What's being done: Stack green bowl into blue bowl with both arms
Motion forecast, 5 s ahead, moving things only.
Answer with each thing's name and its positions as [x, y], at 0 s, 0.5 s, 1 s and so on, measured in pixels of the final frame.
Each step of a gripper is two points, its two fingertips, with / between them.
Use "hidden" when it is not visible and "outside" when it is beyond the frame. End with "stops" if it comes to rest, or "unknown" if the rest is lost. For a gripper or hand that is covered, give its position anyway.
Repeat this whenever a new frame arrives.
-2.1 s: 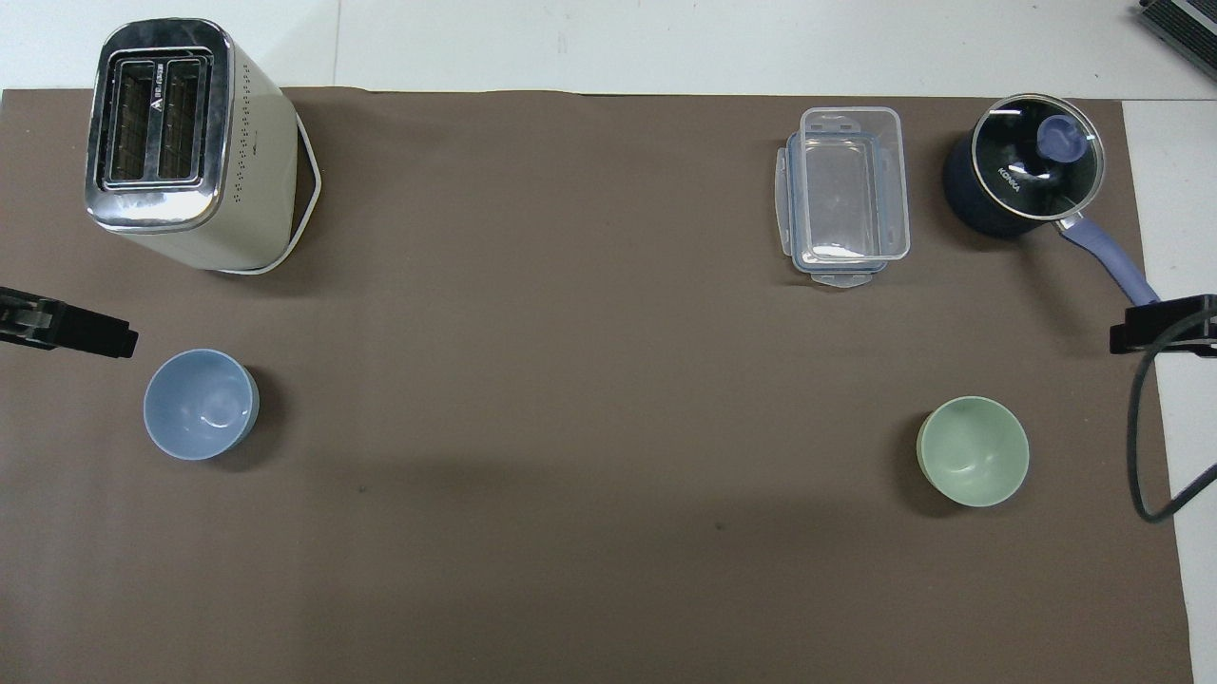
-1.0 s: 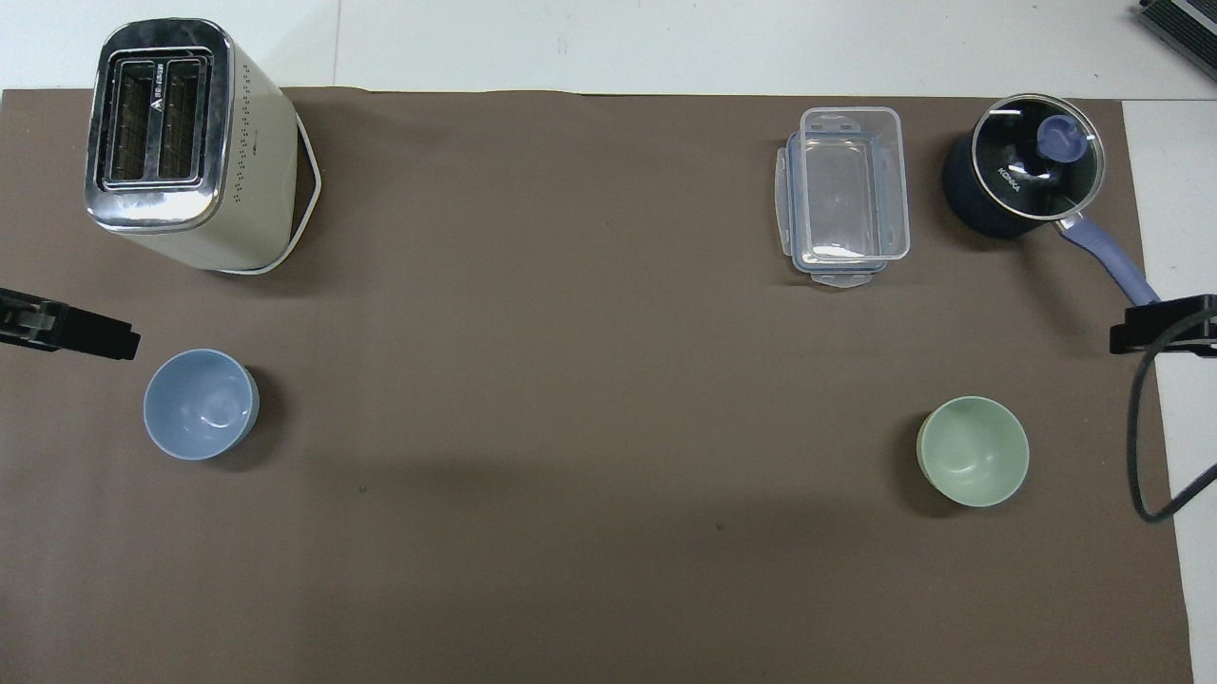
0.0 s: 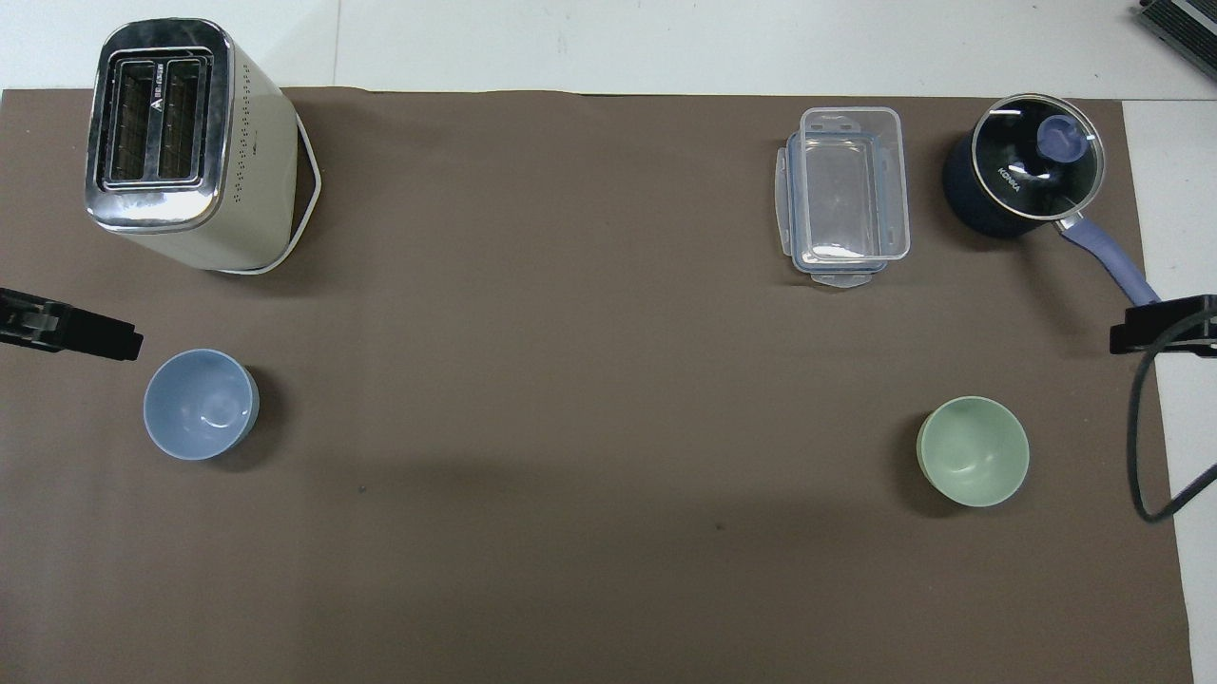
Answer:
robot's left gripper: [125, 343]/[20, 324] [125, 343]/[20, 324] [125, 343]/[20, 324] [125, 343]/[20, 324] [126, 344]/[22, 325] [110, 371]/[12, 348] [81, 380]/outside [124, 391]/[52, 375] [167, 377]/[103, 369] [187, 400]/[143, 396] [160, 394]/[157, 394]

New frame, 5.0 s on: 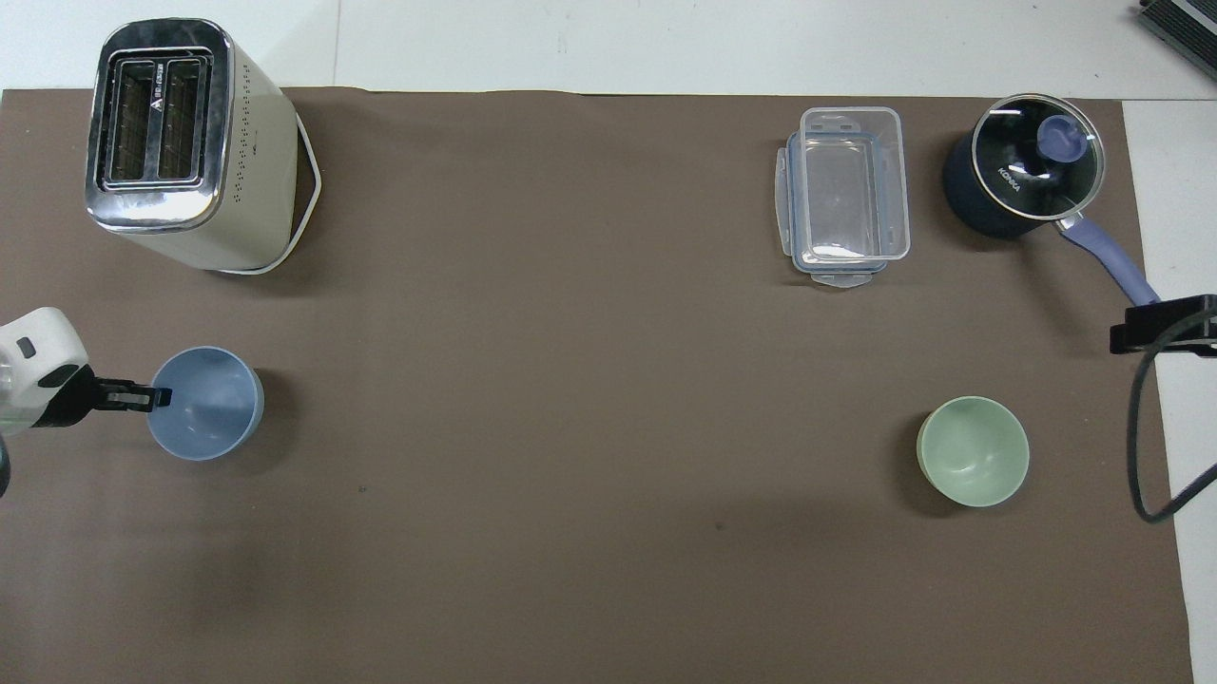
blue bowl: [205, 403] [238, 395] [409, 405] [566, 426] [604, 454] stops
robot's left gripper: [161, 395]/[158, 395] [188, 379]/[185, 378] [374, 386]/[371, 385] [532, 418]/[529, 418] [556, 447]/[553, 446] [563, 439]/[516, 436] [507, 380]/[434, 379] [357, 330]/[271, 325] [214, 310]/[116, 301] [170, 320]/[67, 303] [171, 321]/[68, 304]

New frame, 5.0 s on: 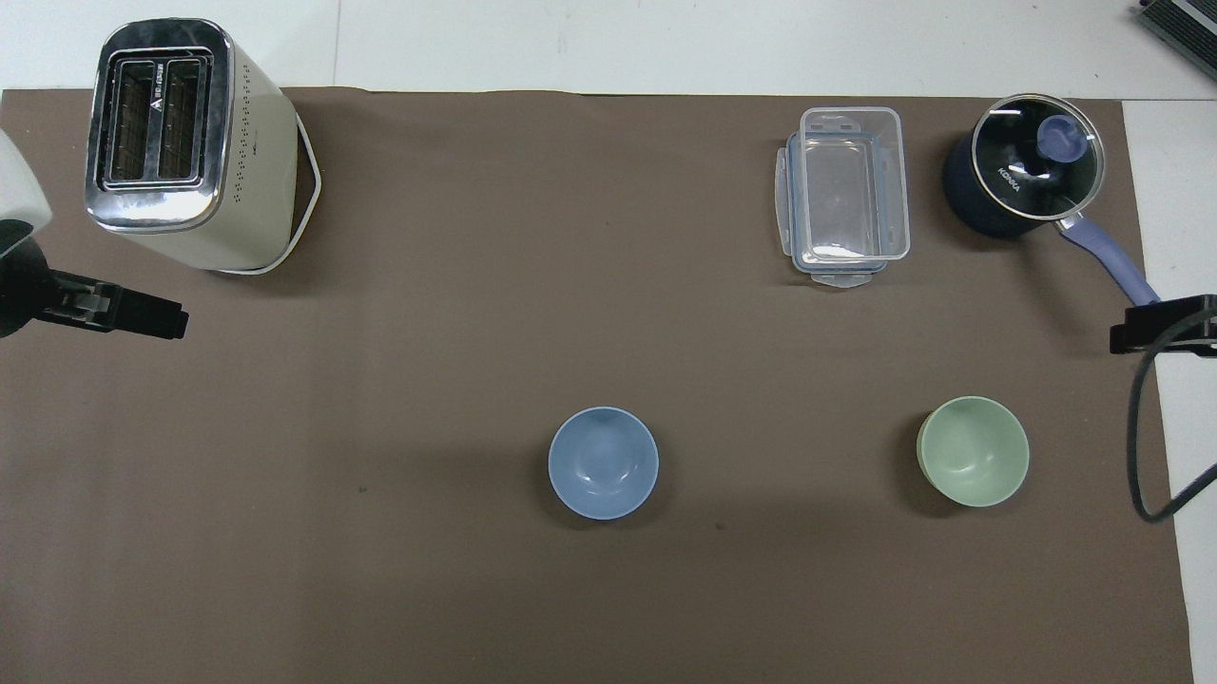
green bowl: [974, 450] [974, 450] [974, 450] [974, 450] [974, 450] [974, 450] [974, 450] [974, 447] [976, 427] [951, 395] [805, 390]
robot's right gripper: outside/[1122, 339] outside/[1122, 339] outside/[1122, 339] outside/[1122, 339] [1169, 366]/[1067, 364] [1074, 389]/[995, 392] [1055, 422]/[986, 427] [1032, 440]/[995, 446] [1037, 417]/[1034, 417] [944, 366]/[941, 366] [789, 396]/[786, 397]

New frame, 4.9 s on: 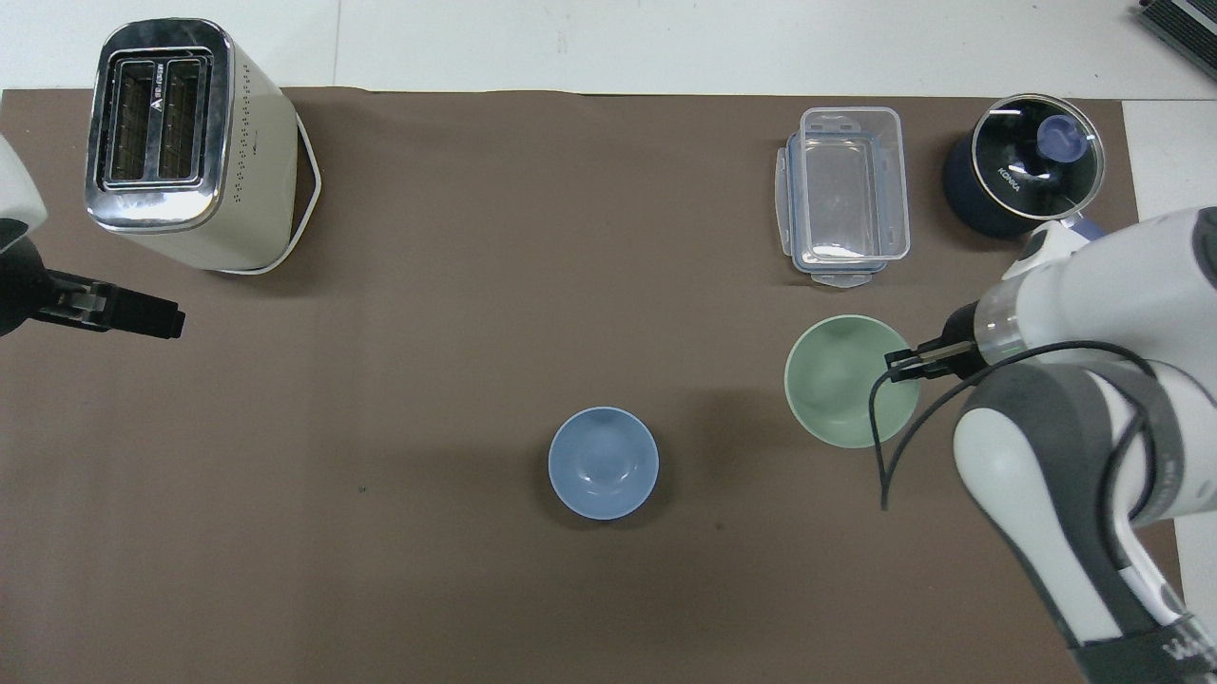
green bowl: [852, 380] [644, 431] [610, 458] stops
robot's right gripper: [816, 390]/[812, 391] [700, 419]/[696, 419] [670, 456]/[666, 456] [662, 457]/[659, 457] [653, 460]/[650, 461] [657, 461]/[654, 462] [662, 459]/[651, 461] [685, 440]/[617, 447] [805, 377]/[727, 377] [981, 351]/[894, 339] [1173, 340]/[1069, 327]

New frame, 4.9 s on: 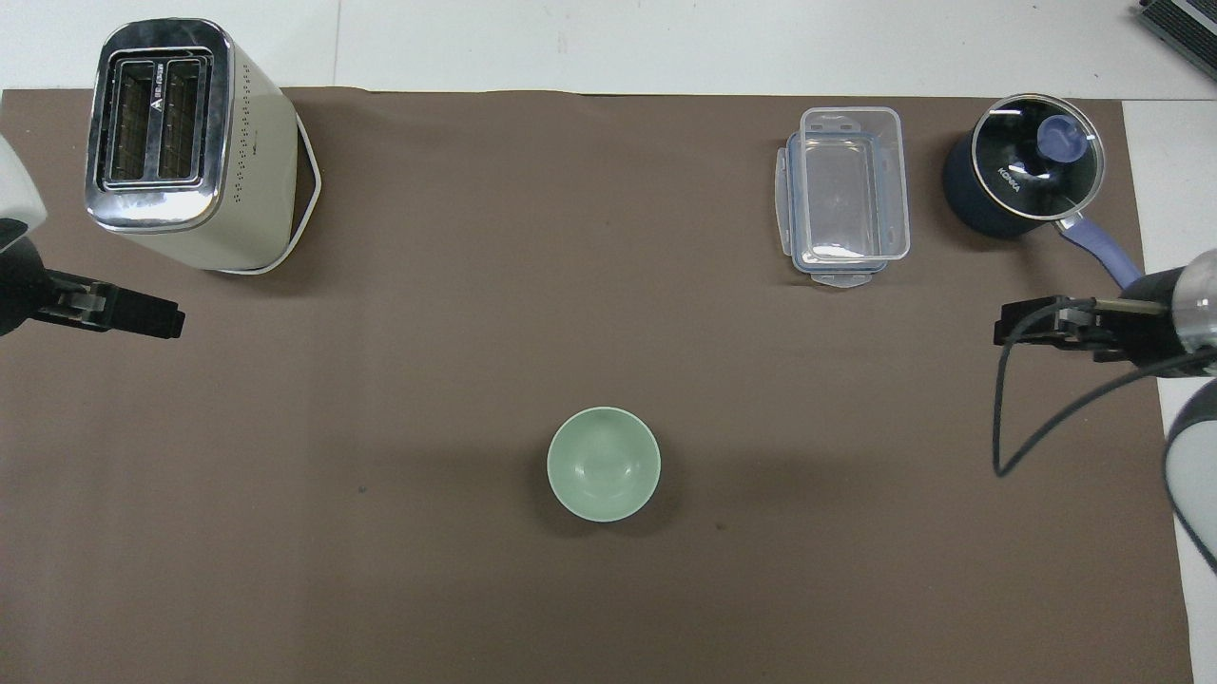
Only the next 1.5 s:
robot's right gripper: [1147, 343]/[1046, 329] [1214, 330]/[1101, 316] outside/[1110, 337] outside/[1136, 341]

